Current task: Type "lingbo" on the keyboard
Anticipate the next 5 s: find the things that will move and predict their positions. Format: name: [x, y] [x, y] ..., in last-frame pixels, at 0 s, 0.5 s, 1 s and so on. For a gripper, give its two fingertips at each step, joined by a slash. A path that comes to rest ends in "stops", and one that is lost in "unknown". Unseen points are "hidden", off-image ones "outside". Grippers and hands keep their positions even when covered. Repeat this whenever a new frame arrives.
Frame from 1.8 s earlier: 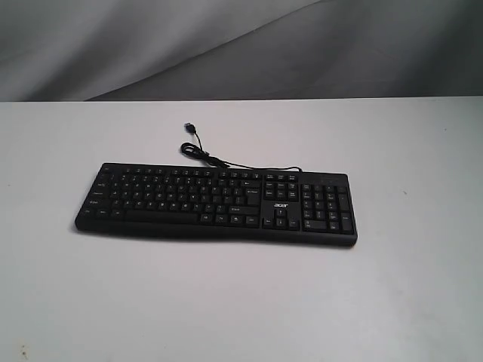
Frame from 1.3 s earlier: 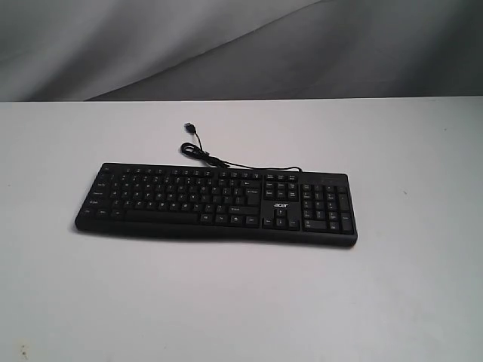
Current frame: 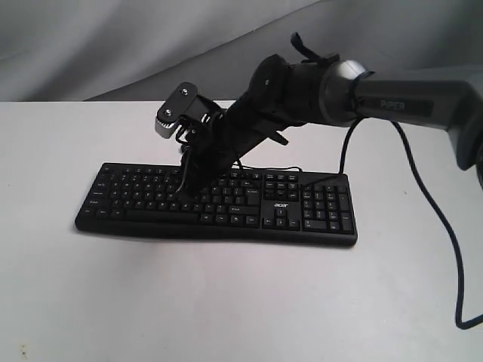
robot's right gripper: [183, 179]/[183, 179] [198, 192]/[198, 192] [202, 193]/[202, 193] [202, 196]/[202, 196] [185, 169]/[185, 169] [186, 179]/[186, 179] [189, 181]/[189, 181] [190, 187]/[190, 187] [184, 183]/[184, 183] [167, 197]/[167, 197] [170, 206]/[170, 206]

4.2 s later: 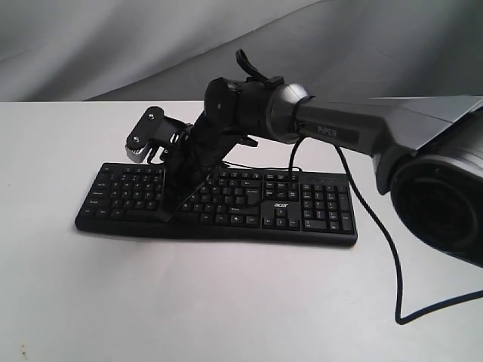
robot's right gripper: [168, 193]/[168, 193] [169, 203]/[169, 203] [169, 202]/[169, 202] [155, 184]/[155, 184] [154, 190]/[154, 190] [155, 193]/[155, 193] [155, 188]/[155, 188] [156, 197]/[156, 197] [157, 201]/[157, 201] [159, 201]/[159, 201] [187, 176]/[187, 176]

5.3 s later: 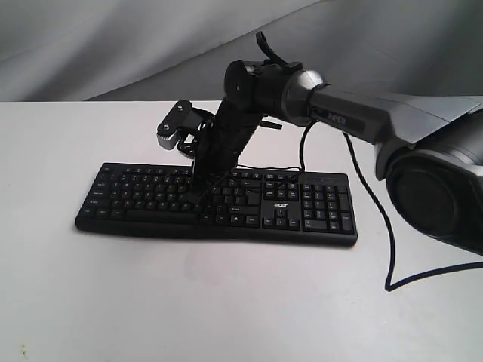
robot's right gripper: [199, 186]/[199, 186] [200, 184]/[200, 184] [200, 183]/[200, 183] [226, 112]/[226, 112] outside outside outside outside outside stops

